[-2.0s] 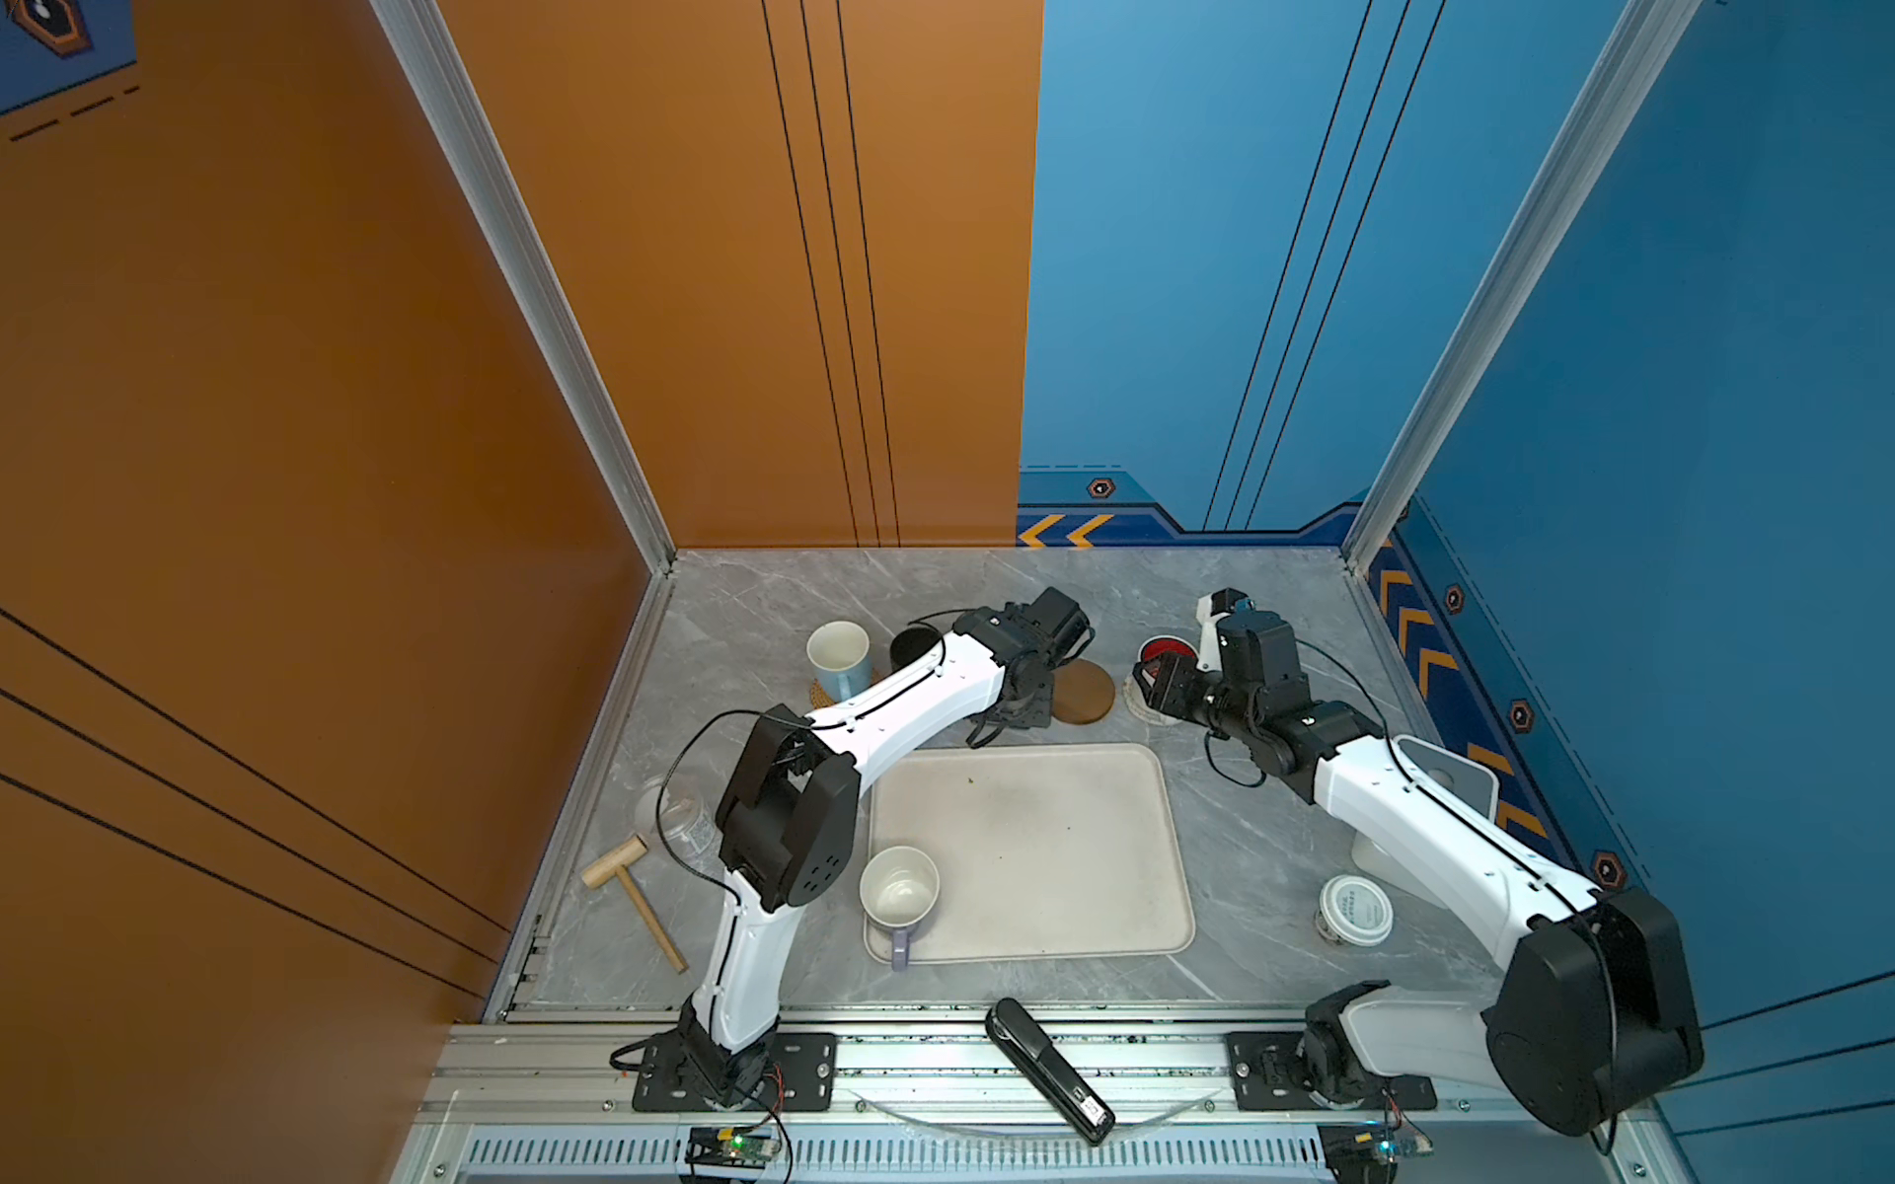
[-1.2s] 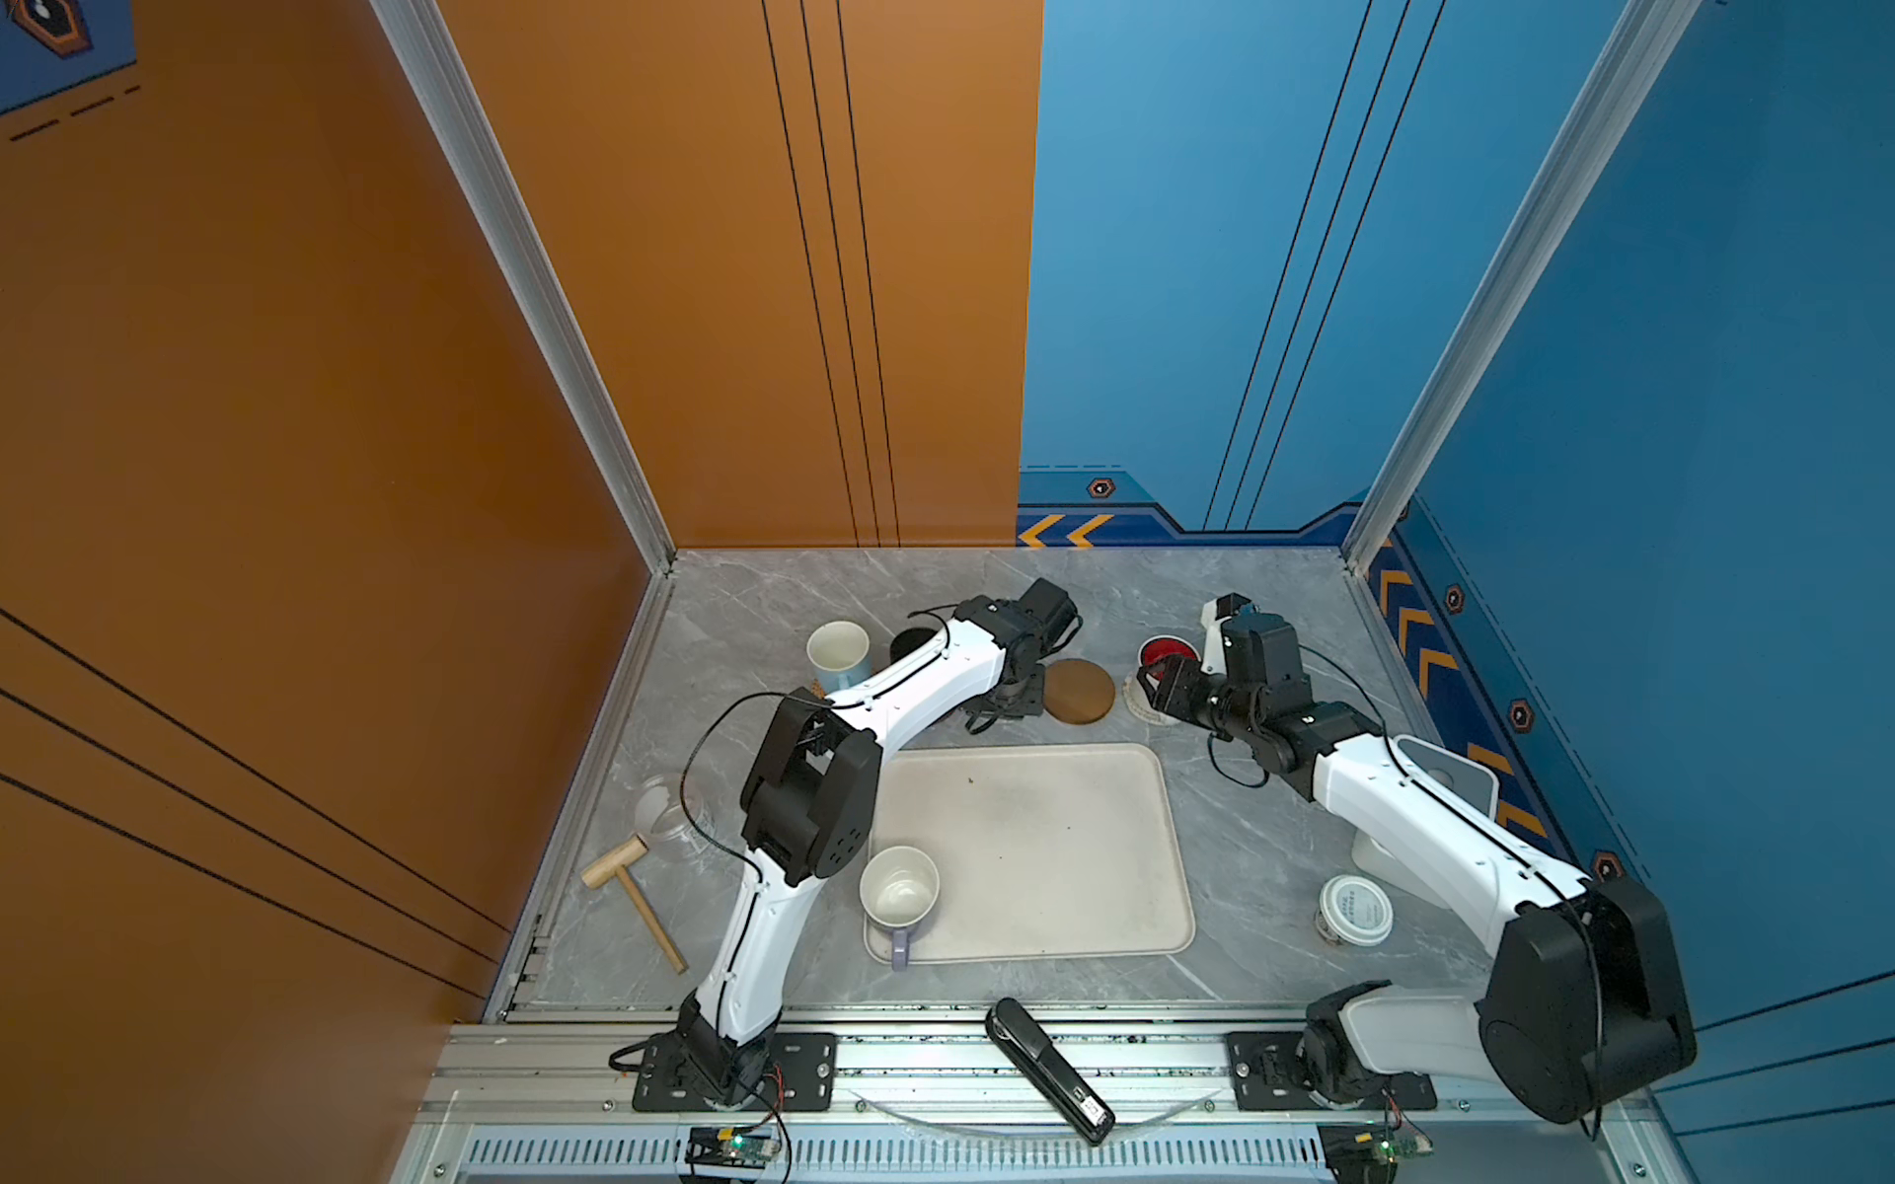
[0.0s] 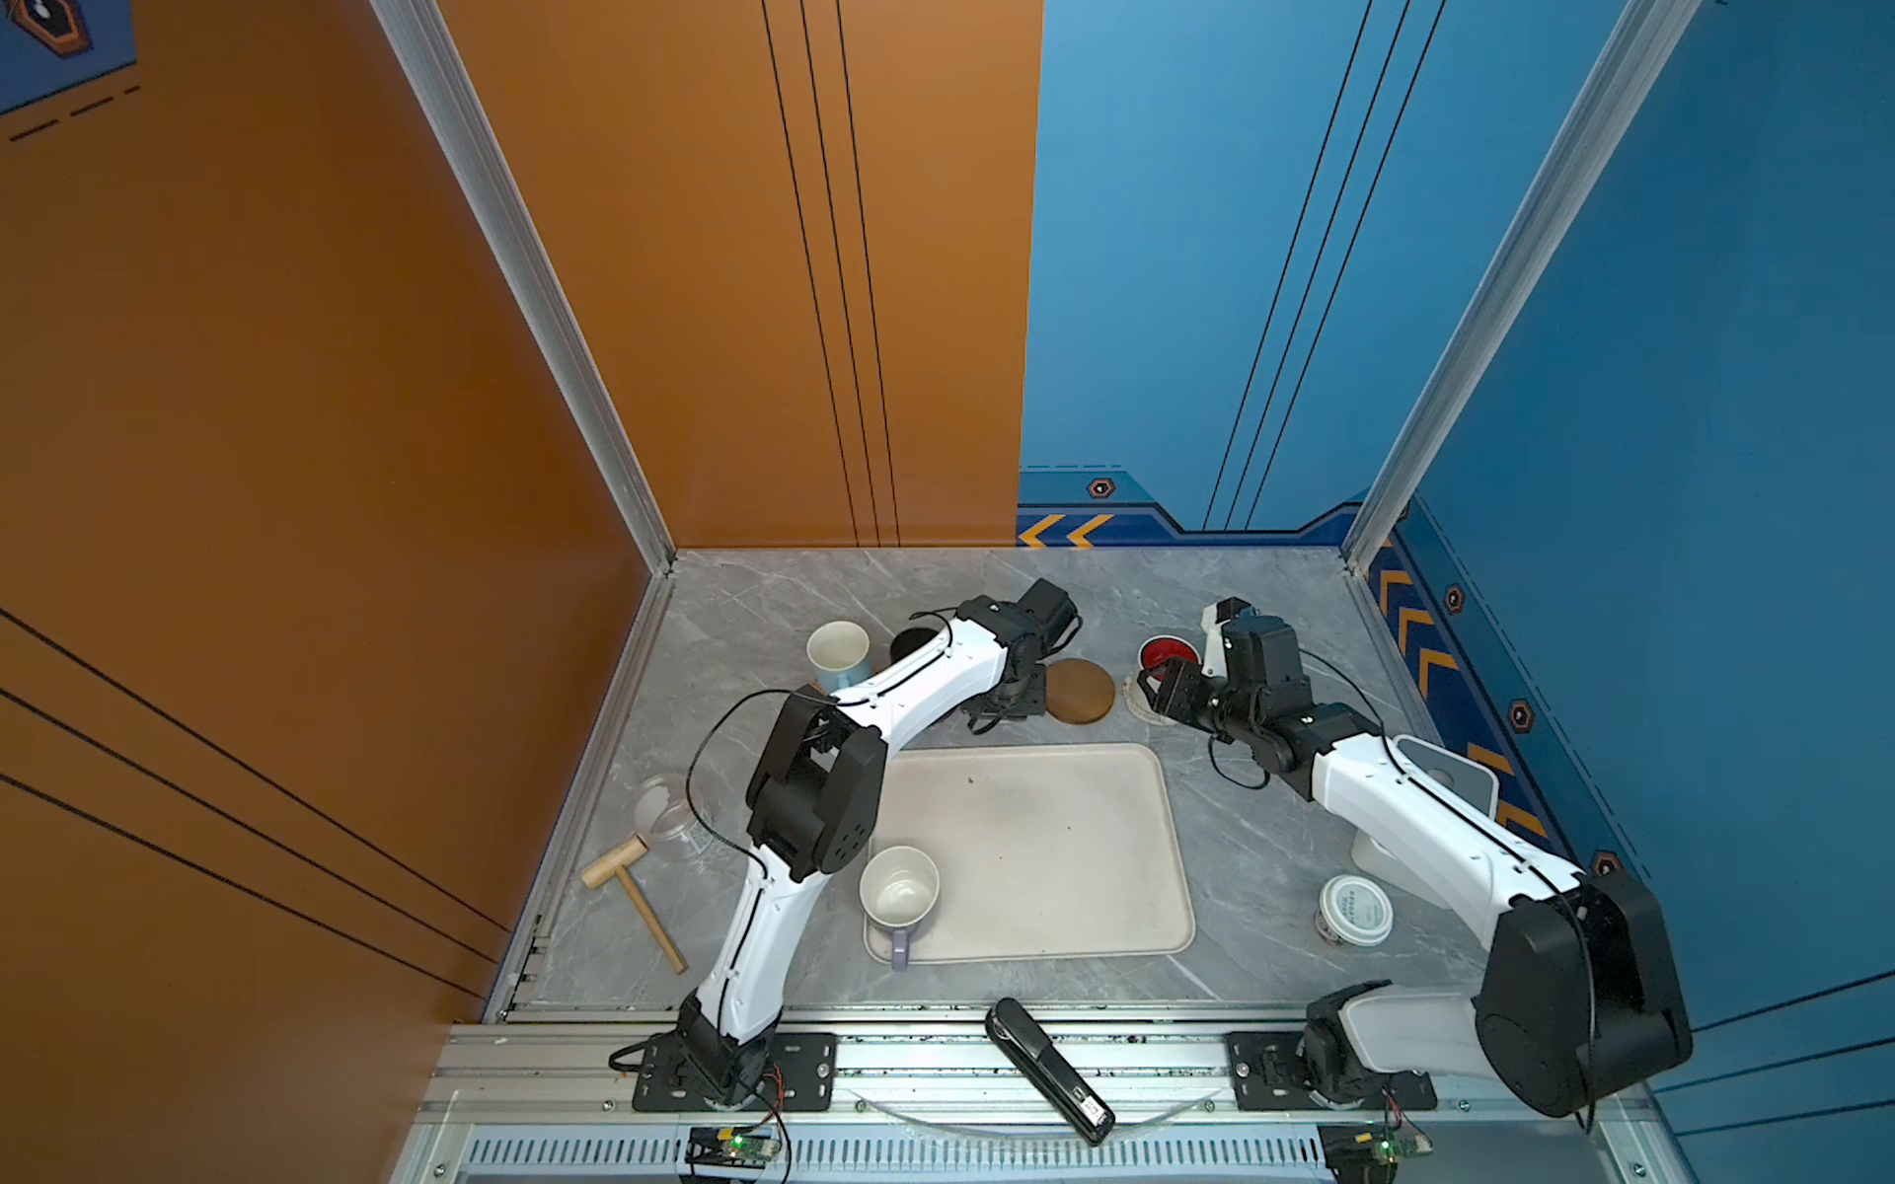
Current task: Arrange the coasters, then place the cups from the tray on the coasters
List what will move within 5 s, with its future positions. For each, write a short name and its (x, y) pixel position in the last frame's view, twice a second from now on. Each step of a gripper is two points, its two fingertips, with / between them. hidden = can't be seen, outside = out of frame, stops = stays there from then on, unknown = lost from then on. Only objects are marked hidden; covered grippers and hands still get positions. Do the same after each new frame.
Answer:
robot's left gripper: (997, 707)/(1008, 708) (997, 708)/(1009, 708) (994, 704)/(1016, 705) (992, 701)/(1020, 702) (992, 692)/(1023, 693) (958, 718)/(993, 722) (883, 764)/(921, 766) (815, 777)/(857, 773) (783, 769)/(827, 761) (763, 768)/(810, 760) (755, 781)/(802, 773)
robot's right gripper: (1144, 678)/(1173, 689) (1146, 677)/(1174, 688) (1146, 677)/(1174, 688) (1146, 676)/(1174, 688) (1146, 675)/(1174, 686) (1133, 679)/(1162, 689) (1075, 682)/(1105, 686) (988, 832)/(1019, 817) (933, 951)/(966, 926) (870, 985)/(905, 965) (884, 969)/(921, 956)

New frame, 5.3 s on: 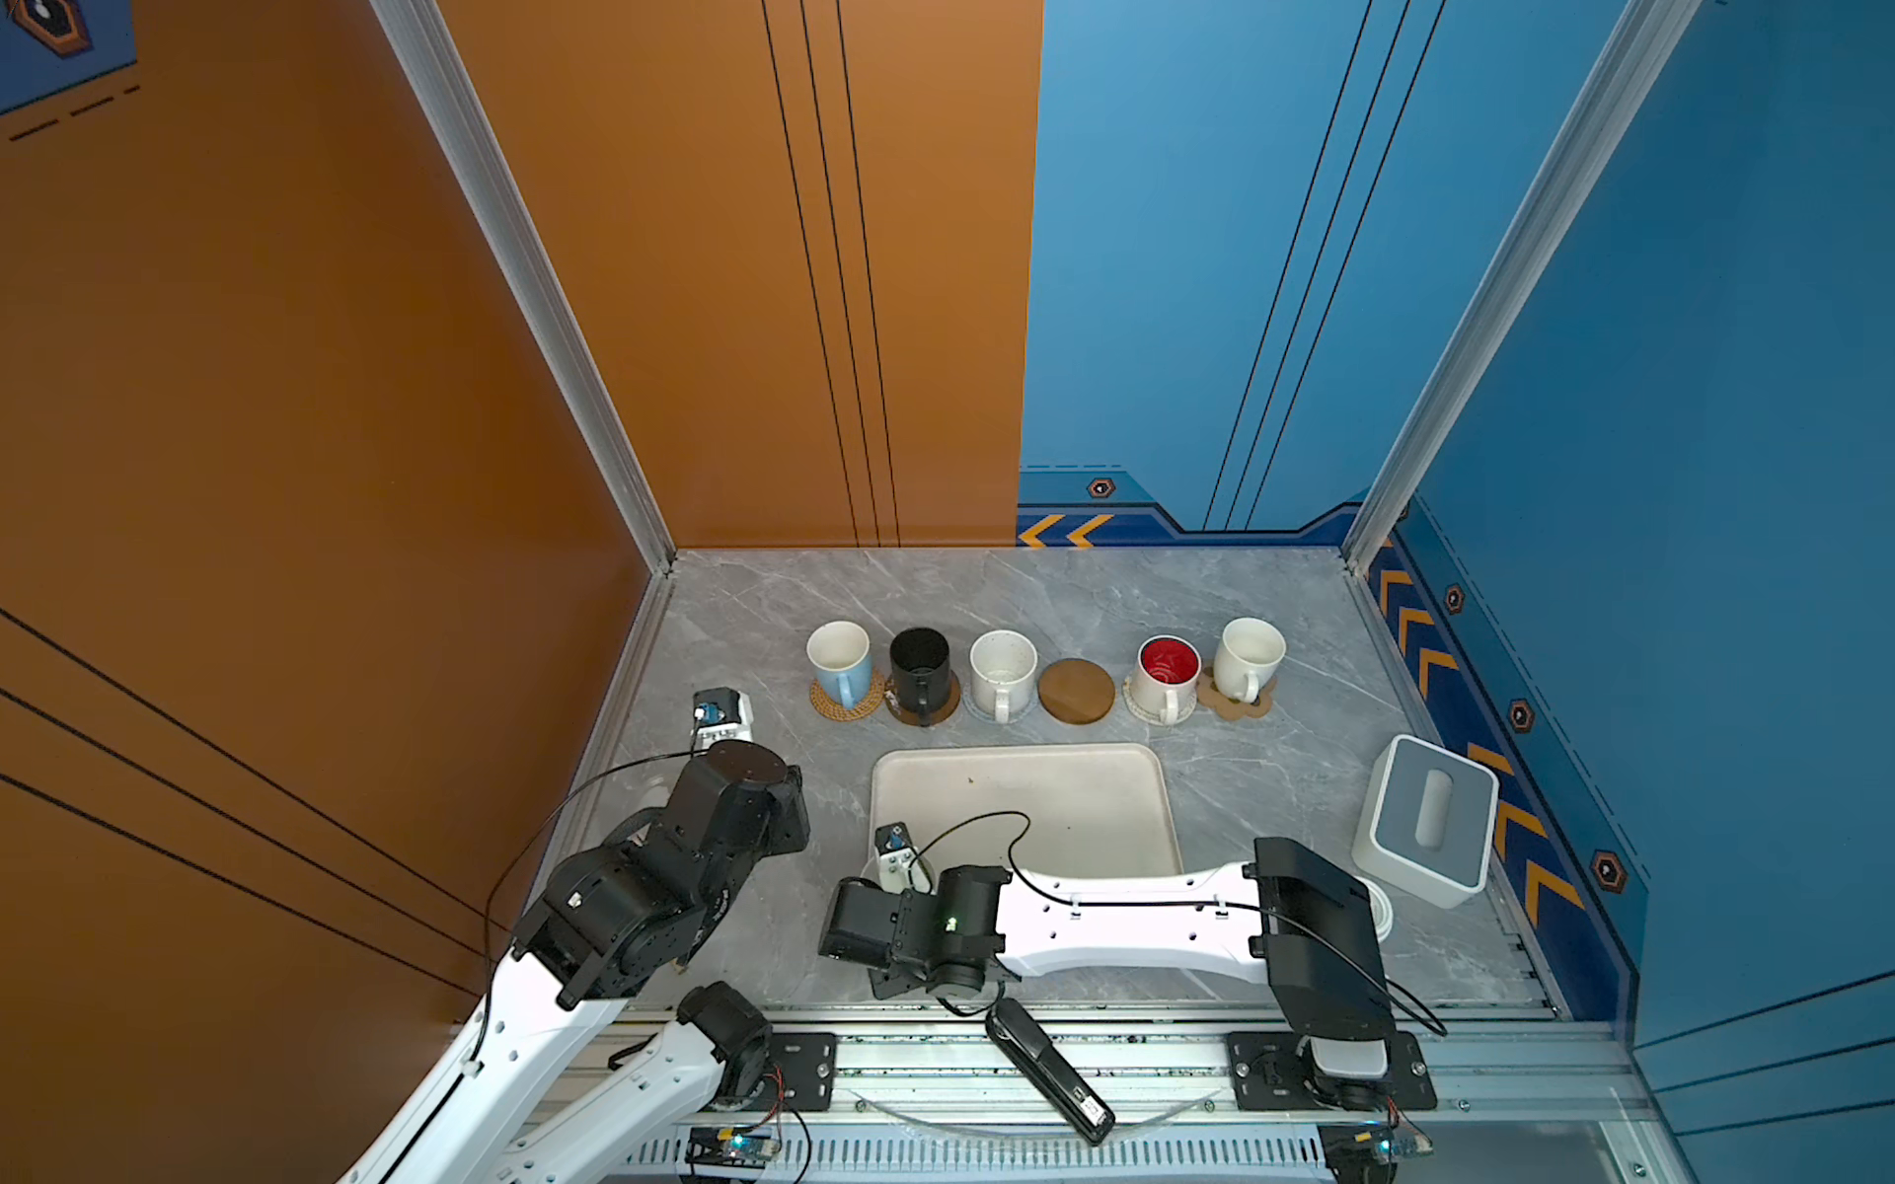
robot's left gripper: (753, 782)/(801, 774) (755, 785)/(803, 777) (754, 785)/(802, 777) (753, 785)/(801, 777) (754, 785)/(803, 777) (755, 785)/(803, 777) (754, 785)/(803, 777) (755, 785)/(803, 777) (763, 776)/(811, 768) (776, 754)/(822, 745) (780, 747)/(824, 736)
robot's right gripper: (883, 954)/(919, 942) (885, 943)/(921, 933) (911, 929)/(944, 919) (922, 926)/(944, 918) (920, 926)/(945, 916) (922, 930)/(946, 920) (930, 926)/(937, 923) (966, 893)/(974, 890) (1027, 822)/(1035, 821) (1087, 760)/(1094, 759) (1096, 716)/(1103, 715)

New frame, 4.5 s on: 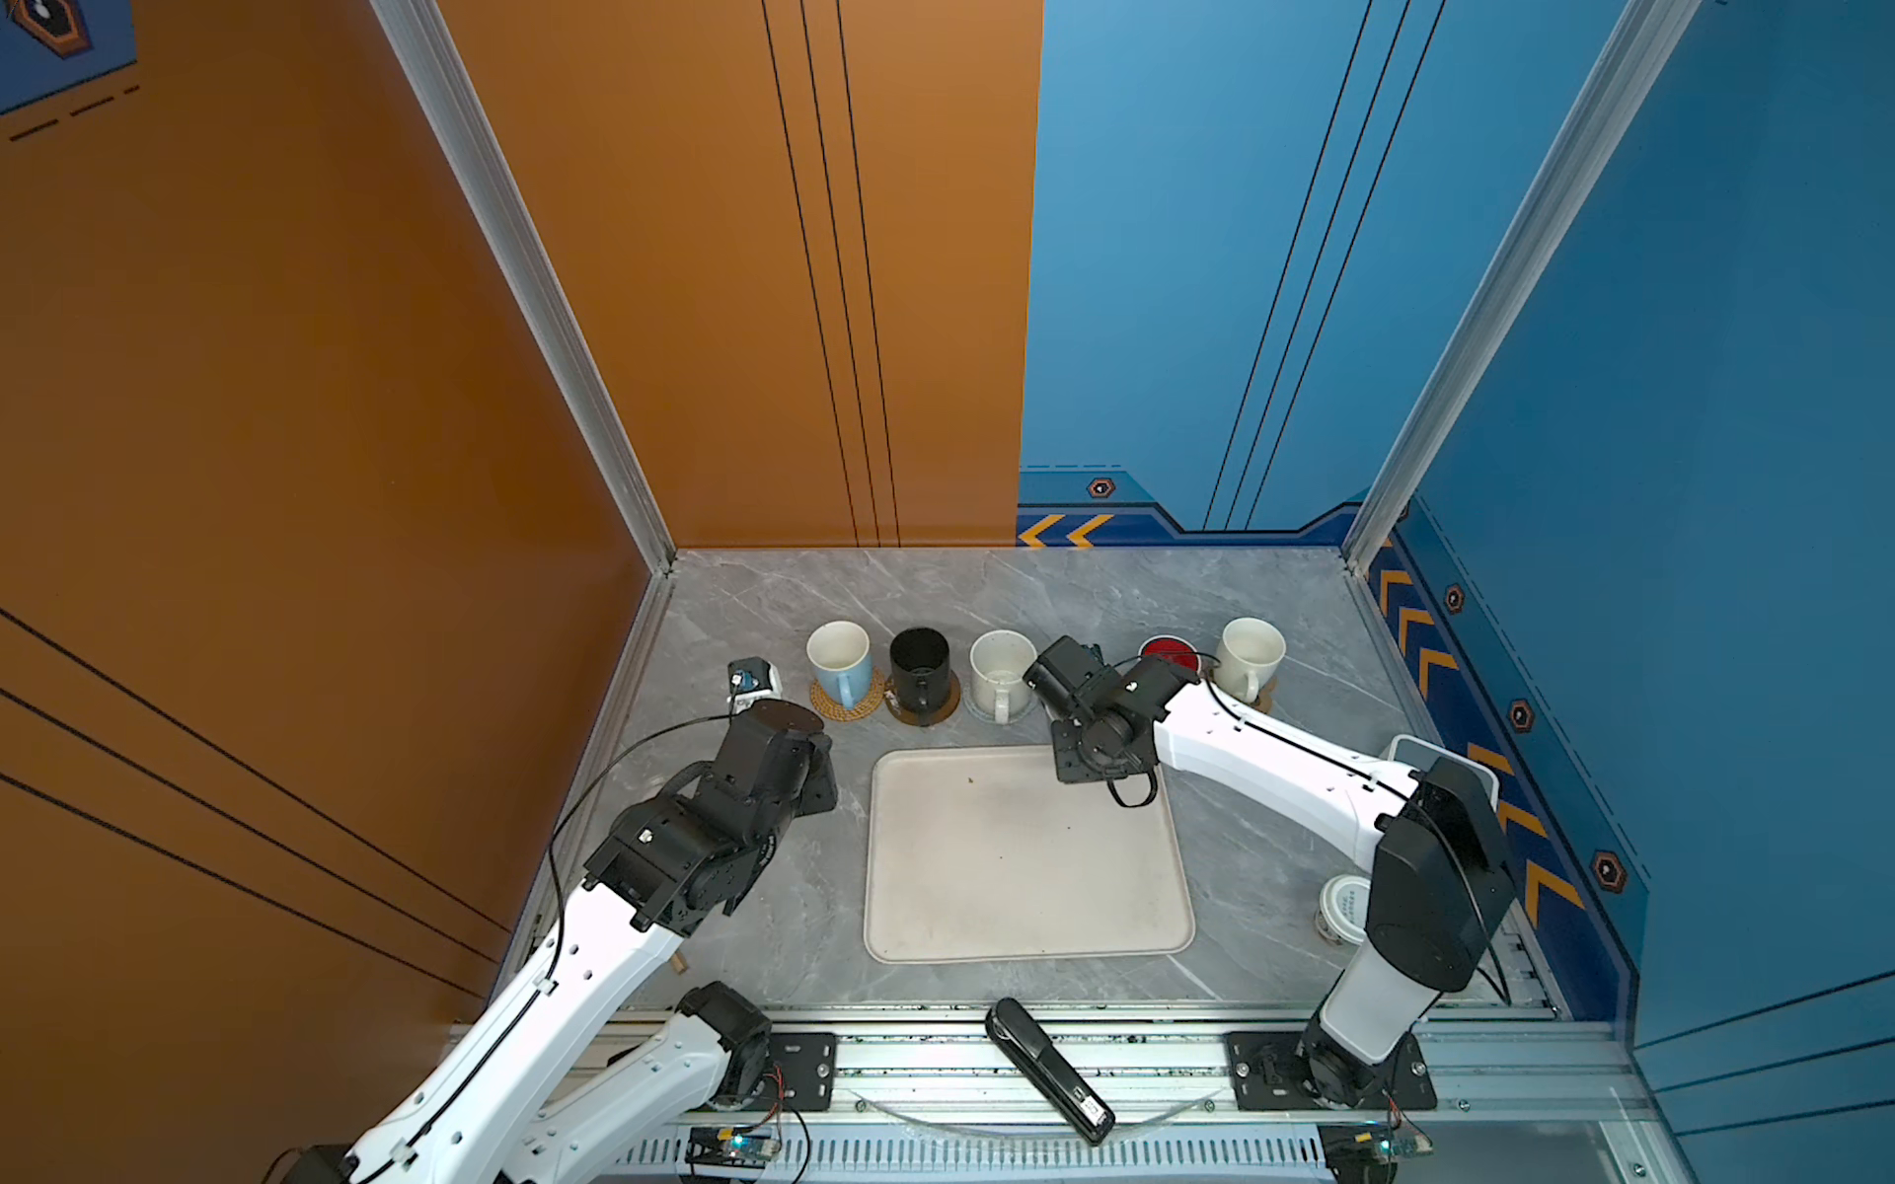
robot's left gripper: (776, 754)/(822, 745) (780, 747)/(824, 736) (784, 746)/(828, 735) (783, 747)/(826, 736) (781, 746)/(824, 735) (781, 747)/(824, 736) (781, 747)/(824, 736) (780, 747)/(823, 735) (768, 751)/(815, 738) (736, 769)/(809, 754) (707, 776)/(792, 759)
robot's right gripper: (1087, 760)/(1094, 759) (1096, 716)/(1103, 715) (1091, 706)/(1098, 706) (1085, 707)/(1092, 707) (1082, 707)/(1089, 707) (1080, 707)/(1087, 707) (1072, 705)/(1090, 706) (1073, 702)/(1102, 704) (1100, 689)/(1134, 690) (1157, 704)/(1237, 699) (1241, 730)/(1324, 743)

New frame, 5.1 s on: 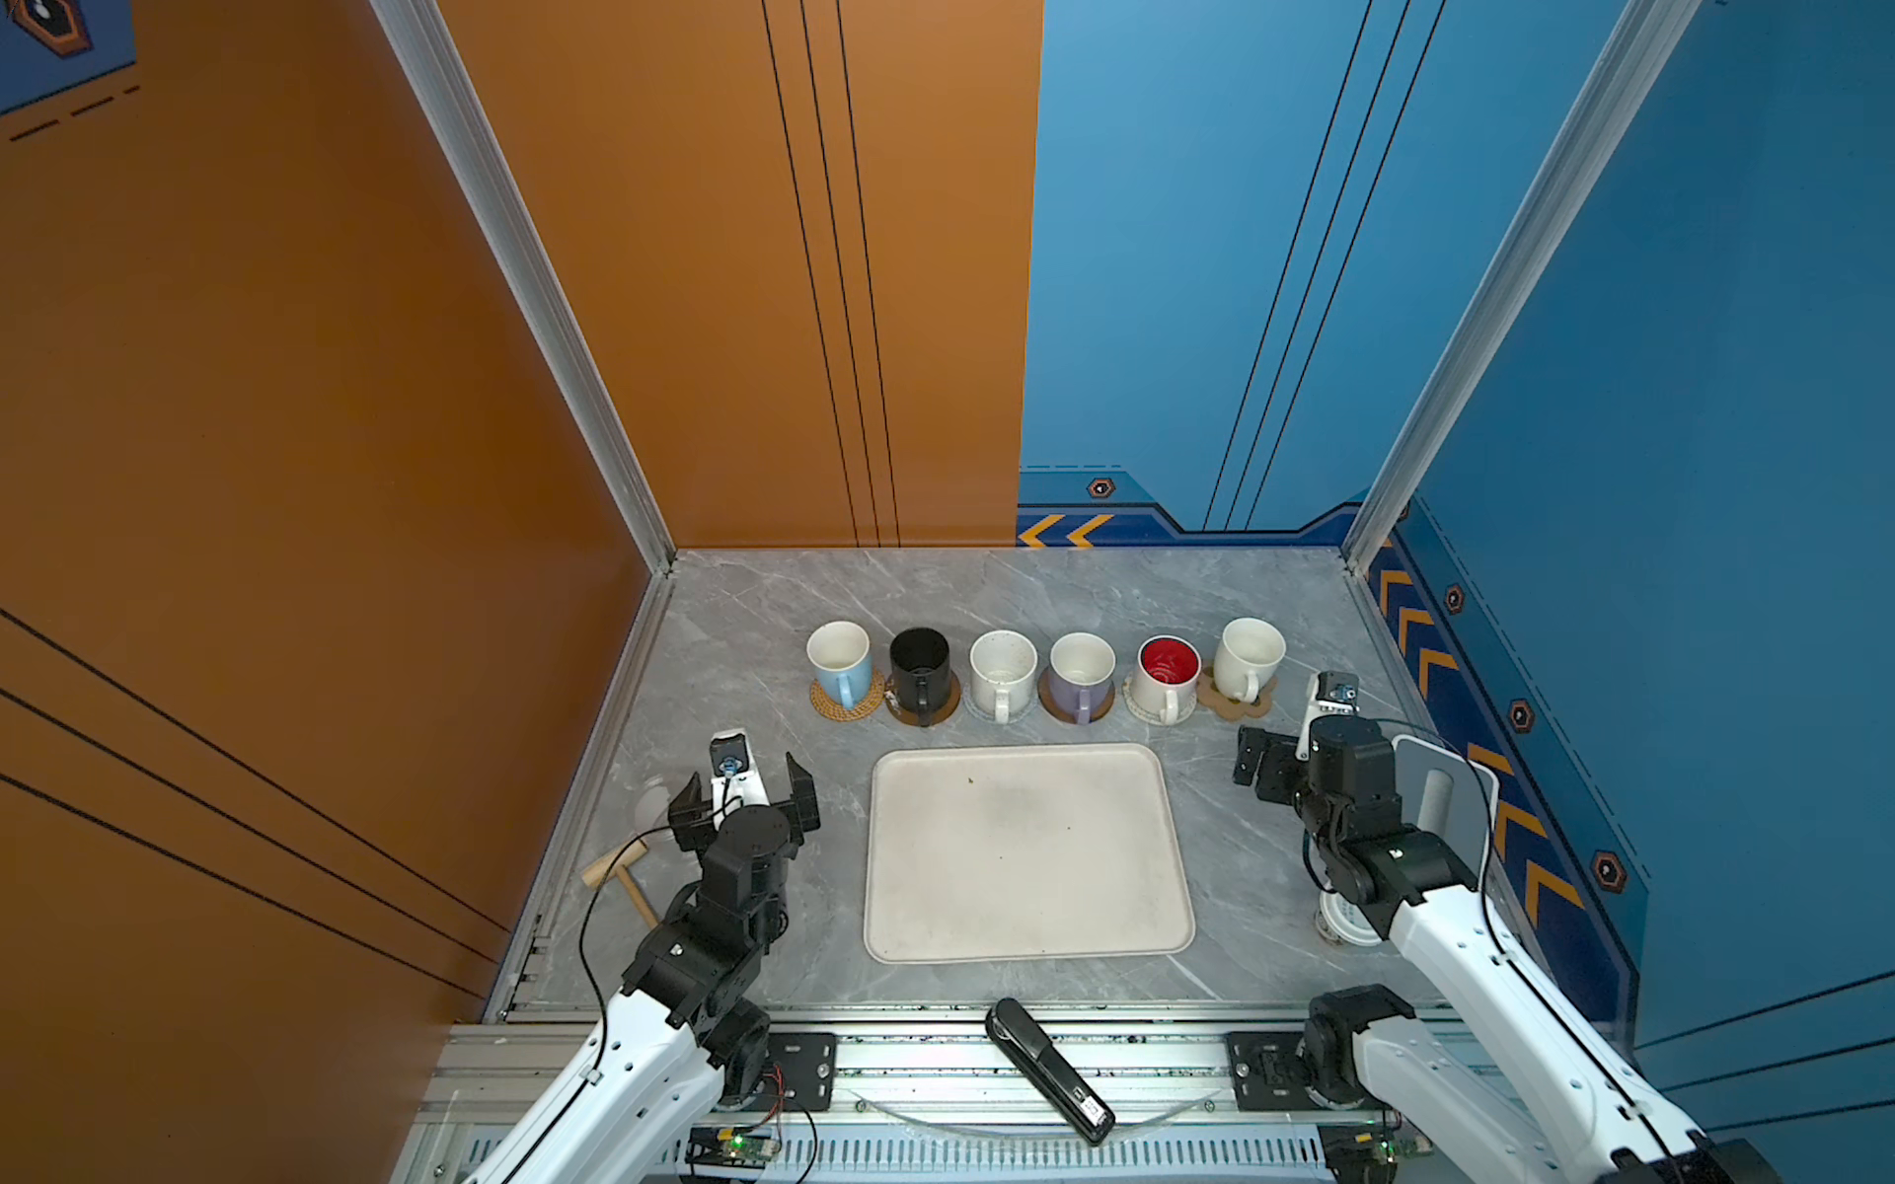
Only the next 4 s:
robot's left gripper: (703, 776)/(788, 759) (677, 785)/(758, 761) (696, 774)/(772, 756) (718, 742)/(793, 729) (731, 738)/(804, 731) (728, 723)/(801, 714) stops
robot's right gripper: (1245, 732)/(1327, 746) (1233, 741)/(1306, 750) (1224, 717)/(1294, 723) (1213, 704)/(1281, 706) stops

